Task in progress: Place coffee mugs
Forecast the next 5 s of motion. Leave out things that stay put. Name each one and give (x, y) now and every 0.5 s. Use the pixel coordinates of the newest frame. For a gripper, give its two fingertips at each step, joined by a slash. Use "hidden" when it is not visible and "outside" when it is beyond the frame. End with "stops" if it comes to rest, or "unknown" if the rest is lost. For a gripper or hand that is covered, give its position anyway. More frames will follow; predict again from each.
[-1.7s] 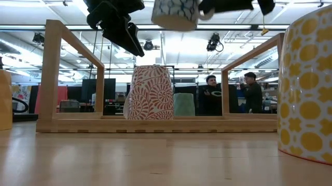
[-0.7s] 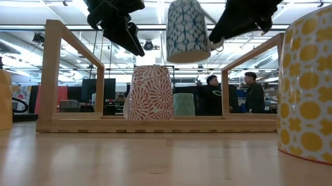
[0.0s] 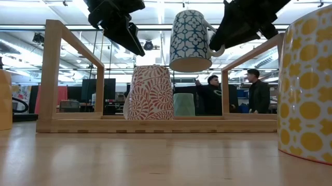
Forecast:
blue patterned mug: (190, 41) (191, 38) (187, 29) (185, 32) (177, 41) (162, 49) (151, 61) (148, 79) (146, 91) (145, 95) (145, 99)
red leaf-patterned mug: (150, 94) (150, 94) (150, 94) (150, 94) (150, 94) (150, 94) (150, 94) (148, 94) (145, 94) (139, 94) (139, 94)
robot's left gripper: (144, 55)/(140, 54) (143, 55)/(140, 53) (143, 55)/(140, 53) (150, 49)/(146, 46) (150, 49)/(147, 46) (136, 49)/(134, 48) (128, 37)/(126, 35) stops
robot's right gripper: (211, 49)/(215, 51) (212, 46)/(216, 49) (206, 37)/(210, 40) (205, 40)/(209, 42) (198, 53)/(202, 53) (174, 54)/(178, 55) (165, 67)/(167, 67) (159, 93)/(162, 93) (162, 104)/(164, 103) stops

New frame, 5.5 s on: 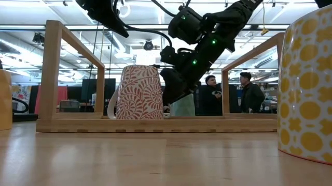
robot's left gripper: (128, 37)/(125, 34) (130, 35)/(127, 33) (130, 35)/(127, 33) (130, 35)/(127, 32) (130, 36)/(127, 32) (131, 35)/(127, 31) (134, 32)/(131, 28) stops
robot's right gripper: (160, 105)/(167, 103) (164, 63)/(171, 65) (173, 34)/(180, 39) (172, 35)/(183, 42) (175, 43)/(185, 51) (180, 47)/(189, 55) (176, 73)/(185, 77) (176, 83)/(185, 85) stops

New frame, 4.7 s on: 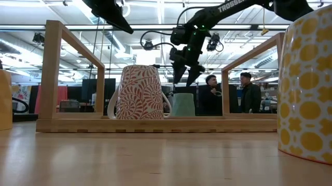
robot's right gripper: (176, 82)/(187, 86) (175, 85)/(187, 88) (176, 89)/(188, 92) (175, 88)/(187, 91) (175, 89)/(187, 91) (178, 97)/(190, 98) (176, 99)/(188, 100) (176, 99)/(187, 100) (176, 99)/(187, 100) (175, 99)/(187, 100) (176, 94)/(187, 96)

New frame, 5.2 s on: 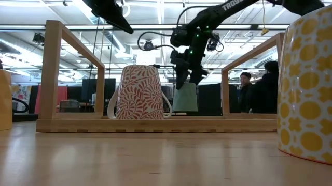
green textured mug: (185, 97) (181, 88) (179, 87) (179, 86) (179, 86) (183, 97) (180, 100) (182, 102) stops
robot's right gripper: (177, 88)/(188, 90) (173, 77)/(183, 81) (171, 75)/(181, 80) (169, 72)/(179, 78) (171, 72)/(180, 78) (175, 87)/(184, 91) (170, 87)/(180, 91) (168, 86)/(180, 90) (168, 84)/(179, 88) (169, 56)/(178, 65) (179, 24)/(186, 41)

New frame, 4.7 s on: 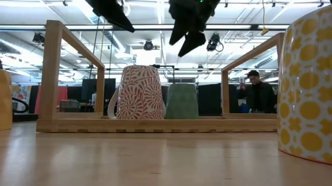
robot's right gripper: (170, 44)/(179, 56) (184, 2)/(188, 26) outside outside outside outside outside outside/(285, 24) outside/(288, 47) outside/(280, 48) outside/(291, 45)

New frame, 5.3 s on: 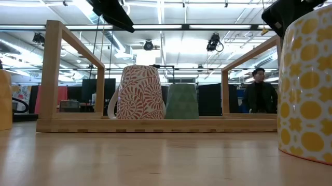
yellow patterned mug: (330, 87) (323, 86) (316, 86) (305, 87) (293, 88) (268, 88) (223, 86) (201, 80) (188, 73) (198, 79) (190, 82)
robot's right gripper: outside/(292, 51) outside/(273, 51) outside/(268, 52) outside/(269, 51) outside/(265, 50) (290, 28)/(241, 52) (230, 41)/(212, 55) (202, 42)/(198, 55) (186, 39)/(189, 49) (190, 49)/(194, 55) (181, 55)/(195, 65)

